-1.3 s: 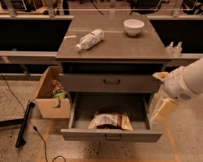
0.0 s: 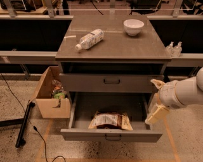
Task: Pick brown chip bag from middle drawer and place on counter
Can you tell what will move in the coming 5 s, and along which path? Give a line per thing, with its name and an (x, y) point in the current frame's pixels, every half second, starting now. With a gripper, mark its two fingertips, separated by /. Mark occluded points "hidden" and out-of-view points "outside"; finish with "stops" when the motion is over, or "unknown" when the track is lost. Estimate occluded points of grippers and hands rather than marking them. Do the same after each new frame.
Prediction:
robot gripper with yellow fingers: (151, 81)/(146, 123) (157, 84)/(147, 120) (156, 91)/(145, 123) (152, 97)/(142, 125) (148, 99)/(137, 124) (142, 99)/(132, 122) (134, 100)/(124, 121) (128, 102)/(119, 122) (124, 104)/(115, 124) (120, 107)/(112, 125) (115, 114)/(112, 123)

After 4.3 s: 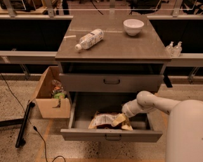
brown chip bag: (110, 121) (110, 121) (111, 120) (115, 116) (121, 111) (127, 107) (136, 100) (146, 88) (153, 74) (150, 62) (144, 51)
robot gripper with yellow fingers: (121, 105)/(112, 125) (117, 111)/(112, 124) (116, 114)/(114, 120) (119, 112)/(117, 115) (125, 108)/(123, 111) (132, 104)/(131, 108) (142, 98)/(141, 103) (153, 86)/(151, 90) (160, 71)/(159, 76) (157, 58)/(155, 63) (151, 47)/(150, 52)

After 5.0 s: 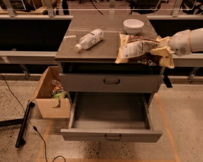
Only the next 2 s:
brown chip bag: (144, 51) (141, 44) (138, 40) (137, 39) (140, 39)
robot gripper with yellow fingers: (151, 47)/(150, 52) (147, 40)/(145, 44) (144, 36)/(142, 40) (144, 33)/(142, 39) (148, 28)/(143, 39)

